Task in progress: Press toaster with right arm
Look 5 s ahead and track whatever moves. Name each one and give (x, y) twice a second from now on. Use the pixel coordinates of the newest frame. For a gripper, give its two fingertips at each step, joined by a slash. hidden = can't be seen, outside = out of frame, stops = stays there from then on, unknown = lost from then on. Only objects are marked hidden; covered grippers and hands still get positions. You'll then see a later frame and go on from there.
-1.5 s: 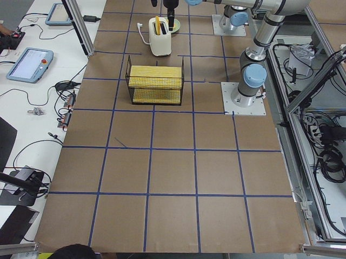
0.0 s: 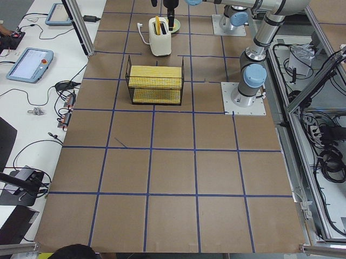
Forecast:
left gripper: (154, 6)/(155, 6) (154, 6)/(155, 6) (154, 6)/(155, 6) (154, 7)/(155, 7) (154, 9)/(155, 9) (154, 11)/(155, 11) (154, 13)/(155, 13) (154, 15)/(155, 15) (154, 17)/(156, 17) (154, 21)/(156, 21) (155, 23)/(156, 23)

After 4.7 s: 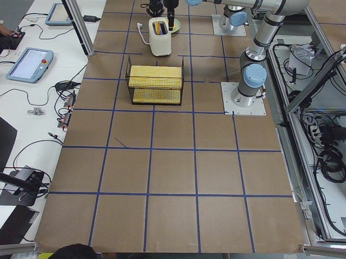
left gripper: (155, 22)/(156, 22) (155, 23)/(156, 23) (155, 24)/(157, 24) (155, 21)/(156, 21) (154, 15)/(156, 15) (154, 8)/(155, 8) stops

